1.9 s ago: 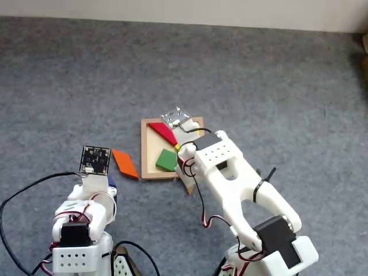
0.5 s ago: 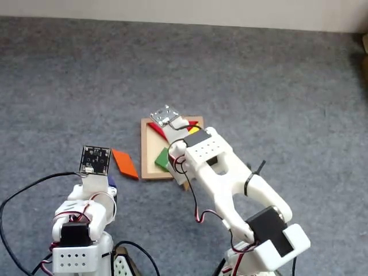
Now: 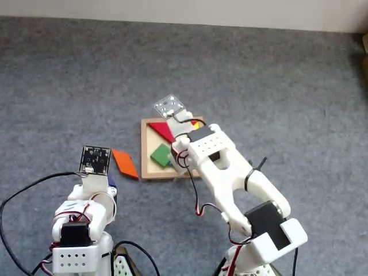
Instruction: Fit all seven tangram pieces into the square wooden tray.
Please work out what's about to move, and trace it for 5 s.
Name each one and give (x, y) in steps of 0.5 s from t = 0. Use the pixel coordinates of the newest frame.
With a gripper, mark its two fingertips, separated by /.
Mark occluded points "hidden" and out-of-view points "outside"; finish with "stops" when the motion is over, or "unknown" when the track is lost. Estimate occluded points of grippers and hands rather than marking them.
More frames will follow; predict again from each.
right gripper: (180, 173)/(190, 167) (181, 174)/(190, 167) (183, 176)/(193, 170) (182, 177)/(191, 170) (178, 176)/(186, 168) (174, 175)/(181, 167) (172, 175)/(180, 167) (174, 183)/(182, 175) stops

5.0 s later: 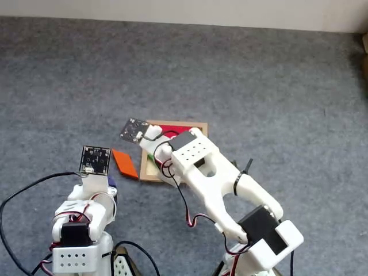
large yellow triangle: (192, 152) (192, 152) hidden (191, 160) (191, 160) (191, 160) (191, 160) hidden hidden hidden (194, 158)
green square: (160, 156) (160, 156) (161, 159) (162, 160) (162, 160) (162, 160) (162, 160) (162, 160) (164, 166) (169, 168) (175, 169)
small blue triangle: hidden hidden (175, 170) (175, 170) (175, 170) (175, 170) (175, 170) (175, 170) (181, 176) (185, 178) (188, 179)
small tan triangle: hidden hidden hidden (185, 158) hidden (187, 147) (186, 144) hidden hidden hidden (183, 148)
right gripper: (175, 185)/(182, 177) (177, 187)/(183, 178) (178, 184)/(184, 175) (180, 170)/(187, 161) (181, 161)/(189, 152) (183, 150)/(191, 141) (182, 147)/(190, 139) (160, 159)/(169, 152) (167, 174)/(176, 167) (173, 166)/(182, 159) (178, 153)/(187, 146)

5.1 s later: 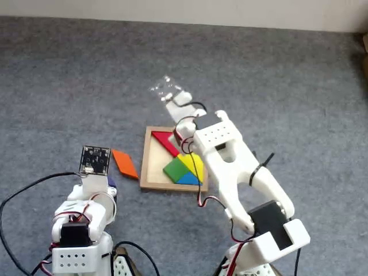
small tan triangle: (183, 148) (187, 152) (191, 156) (193, 159) (190, 162) hidden hidden hidden (167, 156) stops
right gripper: (179, 150)/(189, 143) (183, 154)/(193, 147) (187, 157)/(197, 151) (189, 160)/(198, 154) (184, 165)/(193, 158) (171, 171)/(179, 163) (166, 170)/(174, 162) (163, 168)/(172, 159) (172, 171)/(183, 160) (186, 167)/(200, 155) (208, 178)/(221, 170)

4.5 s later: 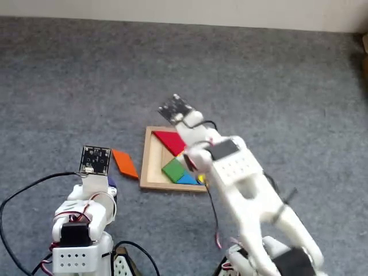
left gripper: (97, 191)/(102, 191) (97, 191)/(102, 191) (97, 191)/(102, 191) (97, 191)/(102, 191) (97, 191)/(102, 191) (96, 190)/(102, 191) (94, 187)/(101, 190) (91, 175)/(118, 178) (98, 169)/(138, 171) (106, 164)/(138, 163) (113, 161)/(135, 161)
right gripper: (186, 167)/(200, 155) (208, 178)/(221, 170) (230, 190)/(241, 186) (244, 198)/(253, 197) stops

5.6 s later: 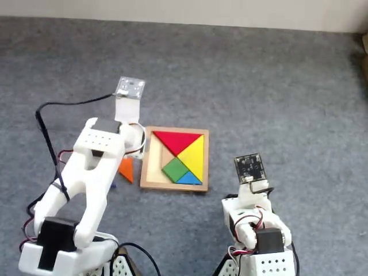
small tan triangle: (167, 156) (167, 156) (167, 156) (167, 156) (167, 156) (167, 156) (167, 156) (166, 156) (163, 155) (160, 154) (159, 154)
orange parallelogram: (125, 164) (125, 164) (130, 159) (135, 154) (144, 150) (154, 152) (157, 154) (156, 153) (153, 153) (151, 153) (150, 153)
left gripper: (119, 157)/(135, 159) (117, 156)/(145, 158) (122, 151)/(145, 154) (128, 147)/(145, 150) (137, 145)/(151, 148) (146, 147)/(164, 151) (147, 147)/(169, 151) (147, 146)/(167, 150) (146, 147)/(164, 150) (145, 148)/(160, 151) (138, 147)/(158, 150)

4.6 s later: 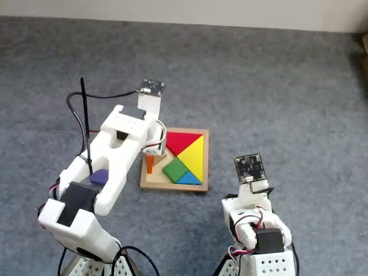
small tan triangle: (159, 154) (159, 154) (159, 154) (159, 154) (160, 154) (162, 154) (165, 155) stops
left gripper: (145, 148)/(159, 151) (137, 147)/(157, 149) (128, 145)/(155, 147) (124, 145)/(153, 147) (124, 149)/(152, 151) (128, 152)/(154, 154) (132, 150)/(157, 154) (132, 145)/(159, 148) (130, 144)/(158, 147) (128, 145)/(155, 147) (125, 146)/(152, 148)

